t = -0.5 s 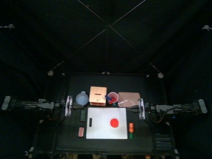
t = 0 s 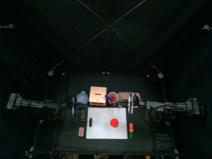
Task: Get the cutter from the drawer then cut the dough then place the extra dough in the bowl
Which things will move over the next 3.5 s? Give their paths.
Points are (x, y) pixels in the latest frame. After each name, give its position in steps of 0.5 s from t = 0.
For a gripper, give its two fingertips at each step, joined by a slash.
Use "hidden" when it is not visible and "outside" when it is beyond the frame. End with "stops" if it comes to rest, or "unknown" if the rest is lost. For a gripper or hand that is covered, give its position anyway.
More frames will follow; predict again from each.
left gripper: (88, 106)/(88, 107) (92, 106)/(91, 107) (95, 106)/(93, 108) (98, 106)/(95, 108) (99, 106)/(96, 107) (99, 105)/(97, 106) (98, 106)/(97, 106) (98, 107)/(97, 108)
right gripper: (118, 102)/(118, 103) (111, 99)/(112, 98) (105, 97)/(106, 94) (99, 94)/(100, 90) stops

